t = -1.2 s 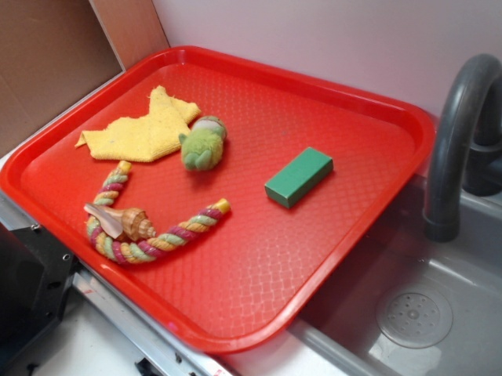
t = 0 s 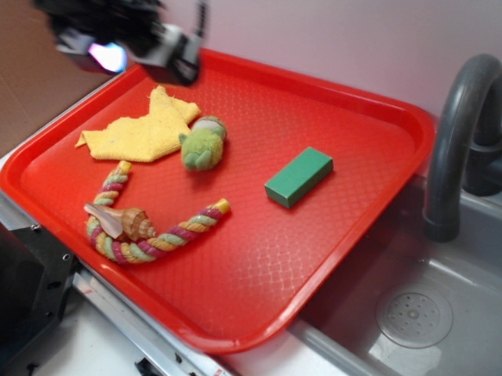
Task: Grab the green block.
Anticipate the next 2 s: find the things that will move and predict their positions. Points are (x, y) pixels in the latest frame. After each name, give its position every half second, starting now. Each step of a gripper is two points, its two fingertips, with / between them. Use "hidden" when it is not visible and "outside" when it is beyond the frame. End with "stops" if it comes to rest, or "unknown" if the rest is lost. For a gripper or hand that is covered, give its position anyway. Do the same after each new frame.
green block: (299, 177) (299, 177) (299, 177) (298, 179) (249, 141)
robot's right gripper: (119, 72)/(178, 79) (230, 111)/(287, 129) (286, 157)/(337, 178) (303, 171)/(343, 188) (265, 152)/(302, 166)

